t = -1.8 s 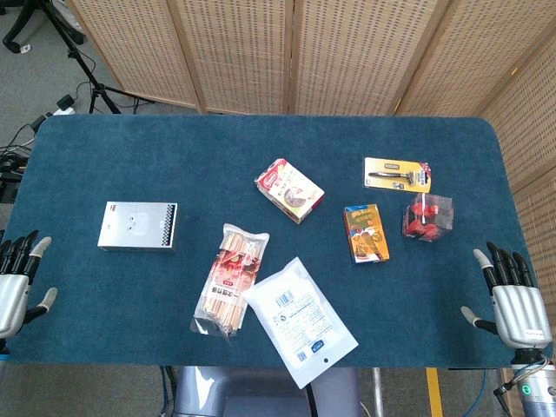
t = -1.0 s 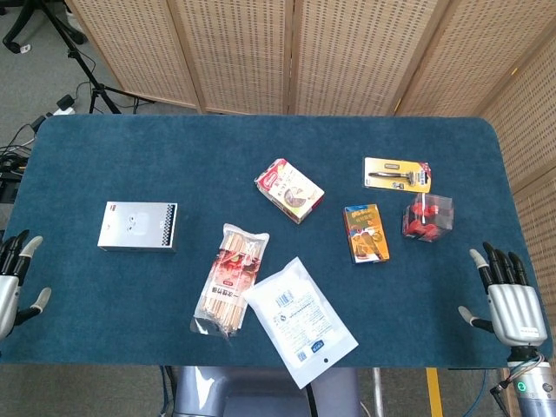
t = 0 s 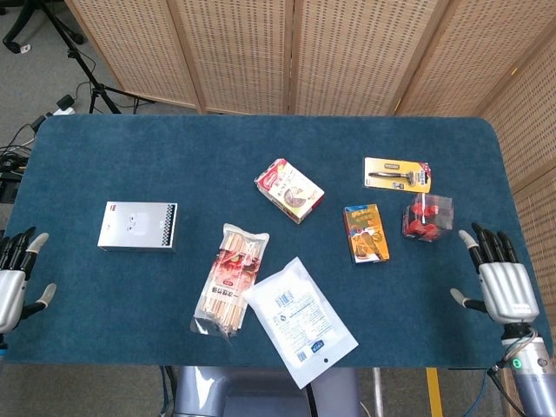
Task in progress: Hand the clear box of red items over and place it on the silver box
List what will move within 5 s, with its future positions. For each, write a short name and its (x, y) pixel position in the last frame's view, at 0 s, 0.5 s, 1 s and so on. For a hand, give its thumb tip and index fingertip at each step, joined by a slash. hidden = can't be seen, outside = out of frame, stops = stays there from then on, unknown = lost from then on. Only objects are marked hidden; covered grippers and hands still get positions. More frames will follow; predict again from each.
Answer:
clear box of red items: (427, 217) (427, 217) (427, 217) (427, 217) (427, 217) (426, 215) (426, 213) (417, 206) (382, 194) (336, 199) (305, 211)
left robot hand: (53, 286)/(46, 235) (60, 286)/(56, 235) (62, 283)/(58, 233) (66, 284)/(64, 234) (70, 285)/(69, 235) (72, 285)/(71, 235) (71, 285)/(69, 235) (70, 285)/(68, 235) stops
right robot hand: (453, 290)/(460, 232) (434, 255)/(436, 196) (436, 217)/(440, 163) (436, 225)/(442, 173) (435, 232)/(442, 182) (432, 229)/(439, 184) (432, 224)/(439, 183) (424, 219)/(429, 176) (389, 210)/(390, 165) (342, 215)/(339, 168) (313, 227)/(306, 180)

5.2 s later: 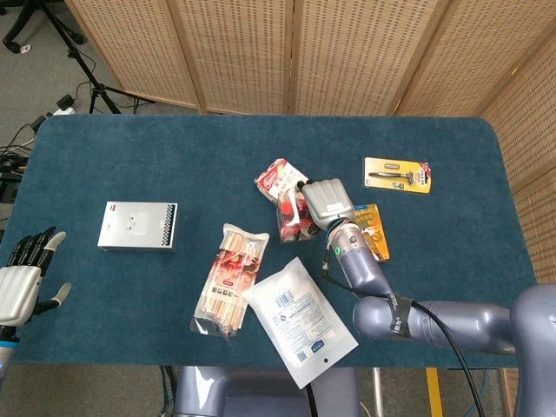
clear box of red items: (298, 215) (301, 228) (312, 233) (318, 236) stops
left robot hand: (69, 285)/(64, 233) (67, 287)/(62, 234) (69, 288)/(65, 235) (69, 288)/(66, 235) (71, 288)/(68, 236) (77, 290)/(73, 238) (87, 288)/(83, 236) (119, 269)/(119, 214) (182, 239)/(192, 180) (255, 240)/(272, 182) (302, 254)/(321, 200)
right robot hand: (308, 232)/(300, 185) (310, 244)/(301, 196) (324, 247)/(316, 201) (330, 251)/(322, 197) (360, 247)/(355, 188) (408, 257)/(410, 198) (452, 286)/(468, 228) (456, 288)/(474, 231) (461, 286)/(482, 228) (473, 282)/(501, 225) (485, 280)/(518, 223)

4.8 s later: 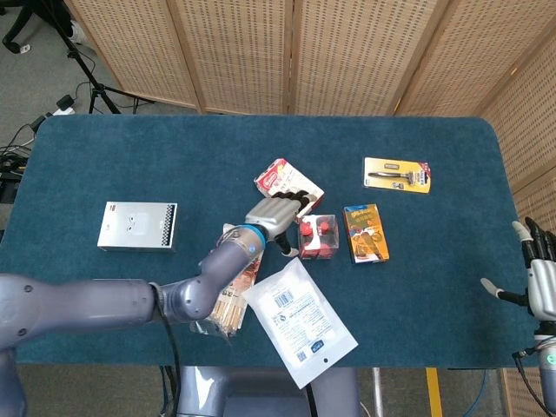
clear box of red items: (319, 236) (319, 236) (319, 236) (317, 235) (311, 219) (310, 192) (266, 174) (195, 181) (137, 203) (113, 212) (116, 216)
white and red snack box: (289, 190) (289, 190) (289, 190) (289, 190) (289, 182) (289, 175) stops
left robot hand: (297, 253)/(315, 198) (310, 256)/(329, 202) (317, 258)/(336, 206) (313, 257)/(332, 208) (307, 240)/(325, 195) (300, 217)/(318, 165) (251, 200)/(271, 142) (182, 203)/(202, 149) (124, 223)/(144, 173) (99, 234)/(119, 185) (101, 238)/(124, 190)
right robot hand: (482, 280)/(514, 223) (490, 279)/(524, 223) (495, 279)/(532, 223) (498, 280)/(536, 224) (500, 281)/(538, 224) (497, 282)/(535, 225) (493, 284)/(528, 226) (488, 285)/(520, 228) (481, 287)/(510, 230) (477, 288)/(505, 230) (476, 288)/(503, 230)

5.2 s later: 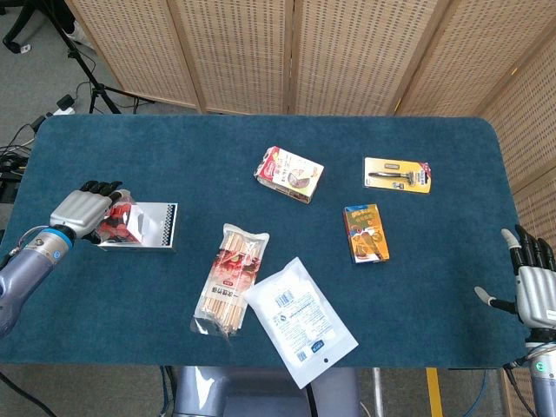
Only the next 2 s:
left robot hand: (104, 241)/(129, 193) (104, 245)/(127, 189) (90, 231)/(96, 163) (66, 249)/(47, 178) (59, 281)/(29, 219)
right robot hand: (476, 288)/(503, 230) (478, 288)/(506, 230) (476, 290)/(504, 232) (471, 298)/(494, 239) (467, 302)/(487, 243)

